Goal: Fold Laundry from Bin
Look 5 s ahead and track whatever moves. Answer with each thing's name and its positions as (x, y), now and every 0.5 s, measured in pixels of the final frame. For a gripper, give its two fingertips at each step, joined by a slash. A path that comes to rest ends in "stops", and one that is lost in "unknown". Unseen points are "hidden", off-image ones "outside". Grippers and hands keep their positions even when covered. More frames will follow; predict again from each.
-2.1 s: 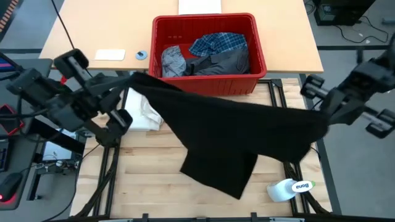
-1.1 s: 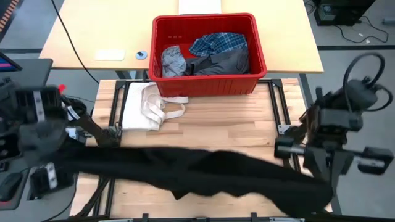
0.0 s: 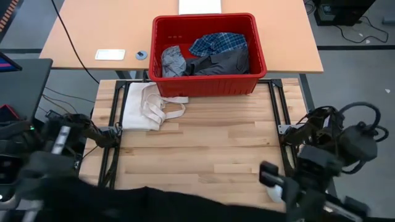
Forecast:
black t-shirt: (164, 208) (188, 168) (190, 168) (191, 163) (197, 161) (200, 161) (201, 160) stops
robot's left gripper: (49, 181)/(49, 182) (145, 103)/(146, 103) (186, 84)/(186, 84) (194, 78)/(194, 78) (208, 82)/(208, 82) (205, 80)/(208, 87) (193, 109)/(193, 116) (189, 136)/(189, 142) (199, 145)/(198, 152) (199, 143)/(199, 144) (200, 140)/(200, 141)
robot's right gripper: (286, 219)/(284, 218) (254, 132)/(254, 131) (243, 116)/(243, 116) (242, 98)/(243, 97) (253, 92)/(254, 91) (247, 99)/(252, 95) (238, 103)/(243, 99) (227, 128)/(231, 124) (227, 133)/(231, 128) (227, 137)/(231, 132) (228, 141)/(231, 136)

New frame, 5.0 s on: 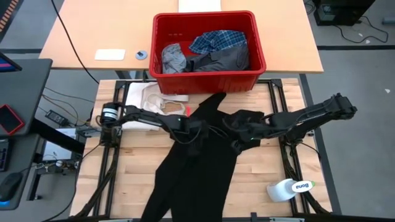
robot's left gripper: (200, 140)/(200, 141) (201, 138)/(202, 144) (201, 139)/(201, 141) (201, 141)/(201, 142) (229, 126)/(229, 126) (246, 122)/(246, 122) (254, 119)/(254, 119) (254, 104)/(254, 104) (253, 99)/(254, 99) stops
robot's right gripper: (228, 141)/(231, 136) (225, 149)/(228, 144) (225, 149)/(228, 145) (230, 150)/(233, 145) (246, 142)/(250, 139) (252, 127)/(256, 124) (251, 115)/(253, 112) (261, 110)/(263, 106) (244, 125)/(248, 121) (231, 132)/(234, 126) (232, 133)/(232, 132)

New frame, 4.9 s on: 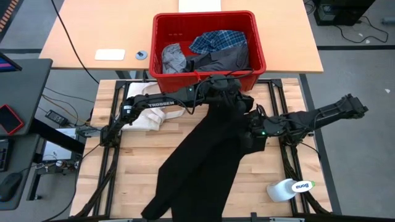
black t-shirt: (209, 159) (215, 159) (219, 158) (222, 158) (222, 158) (222, 158) (222, 149) (222, 143) stops
robot's left gripper: (253, 99)/(254, 100) (254, 104)/(255, 105) (251, 102)/(254, 112) (235, 111)/(236, 118) (214, 152)/(214, 159) (201, 165)/(202, 172) (201, 143)/(204, 149) (194, 146)/(194, 153) (168, 171)/(168, 179) (181, 169)/(182, 172) (211, 153)/(211, 154)
robot's right gripper: (231, 131)/(231, 130) (258, 138)/(258, 138) (276, 142)/(276, 142) (279, 151)/(283, 148) (264, 140)/(268, 137) (253, 140)/(255, 138) (257, 132)/(261, 130) (252, 126)/(256, 124) (225, 147)/(228, 144) (225, 155)/(227, 151) (227, 151)/(230, 148)

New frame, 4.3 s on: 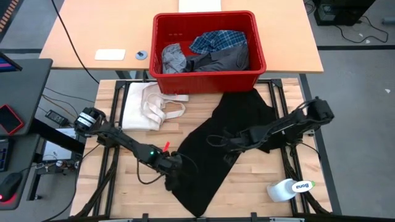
robot's left gripper: (175, 171)/(177, 178) (200, 170)/(200, 171) (222, 134)/(222, 134) (223, 136)/(225, 142) (209, 167)/(212, 175) (207, 170)/(210, 179) (205, 168)/(206, 172) (203, 181)/(204, 181) (203, 173)/(207, 181) (201, 166)/(204, 171) (207, 172)/(208, 173)
robot's right gripper: (226, 154)/(228, 151) (224, 154)/(226, 150) (232, 137)/(235, 134) (234, 133)/(237, 131) (236, 137)/(238, 134) (236, 138)/(238, 136) (236, 139)/(238, 136) (237, 142)/(239, 139) (235, 141)/(238, 138) (235, 144)/(238, 141) (242, 158)/(244, 155)

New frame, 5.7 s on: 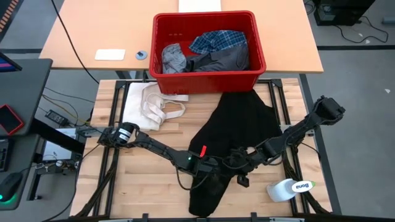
black t-shirt: (230, 143) (230, 143) (228, 143) (224, 142) (219, 139) (219, 137) (226, 132) (231, 128) stops
robot's left gripper: (213, 183)/(213, 183) (208, 179)/(208, 179) (189, 171)/(190, 171) (172, 163)/(173, 163) (163, 151)/(163, 152) (165, 149)/(165, 150) (203, 141)/(203, 142) (227, 100)/(227, 100) (227, 110)/(231, 112) (217, 102)/(225, 109) (211, 135)/(215, 142)
robot's right gripper: (231, 173)/(231, 172) (227, 173)/(228, 172) (228, 173)/(228, 172) (227, 176)/(228, 175) (222, 161)/(223, 159) (221, 157)/(224, 153) (219, 160)/(221, 155) (243, 143)/(245, 139) (248, 137)/(250, 133) (246, 142)/(248, 137) (227, 156)/(228, 149)

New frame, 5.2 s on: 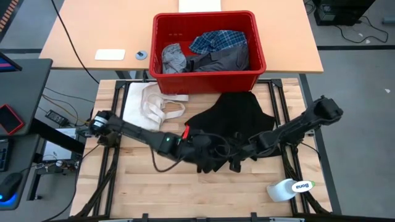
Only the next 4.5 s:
black t-shirt: (231, 128) (231, 128) (231, 128) (229, 130) (217, 139) (213, 142) stops
robot's left gripper: (209, 143)/(214, 149) (206, 150)/(211, 156) (206, 151)/(211, 158) (207, 134)/(212, 139) (184, 151)/(188, 157) (196, 163)/(196, 171) (201, 160)/(199, 170) (199, 159)/(198, 160) (177, 163)/(177, 163) (159, 174)/(159, 174)
robot's right gripper: (225, 158)/(226, 149) (222, 153)/(222, 150) (222, 152)/(223, 152) (229, 147)/(229, 146) (234, 150)/(234, 149) (233, 149)/(234, 147) (235, 153)/(236, 151) (236, 156)/(237, 154) (220, 162)/(221, 160) (202, 177)/(202, 168)

